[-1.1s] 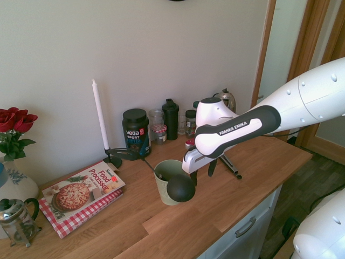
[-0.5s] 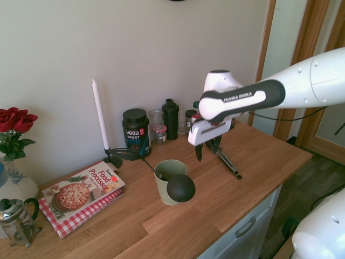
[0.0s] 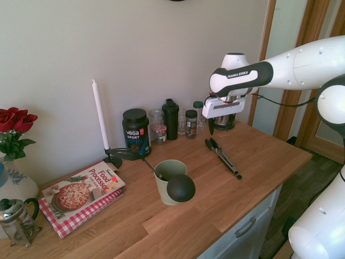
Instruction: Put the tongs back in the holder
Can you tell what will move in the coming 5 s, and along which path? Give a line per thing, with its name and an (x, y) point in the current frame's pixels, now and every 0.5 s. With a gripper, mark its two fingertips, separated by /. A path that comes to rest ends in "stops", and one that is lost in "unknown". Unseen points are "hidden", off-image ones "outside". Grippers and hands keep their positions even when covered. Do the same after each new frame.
black-tipped metal tongs: (222, 156) (222, 156) (222, 156) (222, 156) (221, 157) (220, 156) (217, 151) (206, 127) (194, 104) (169, 110) (161, 123)
robot gripper: (212, 135)/(227, 131) (206, 147)/(221, 143) (204, 154)/(218, 149) (205, 155)/(216, 150) (208, 155)/(214, 152) (210, 155)/(213, 152) (209, 147)/(211, 146) (200, 124)/(203, 122) (191, 100)/(194, 98) (166, 107)/(169, 105) (157, 119)/(160, 117)

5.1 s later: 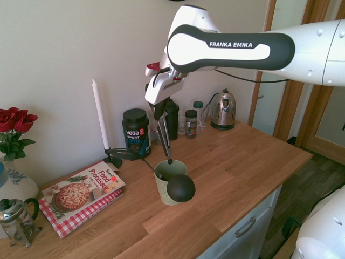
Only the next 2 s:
black-tipped metal tongs: (160, 124) (162, 137) (164, 149) (164, 153) (163, 152)
robot gripper: (156, 121)/(159, 119) (157, 134)/(160, 132) (158, 147)/(162, 144) (157, 147)/(163, 142) (155, 141)/(165, 134)

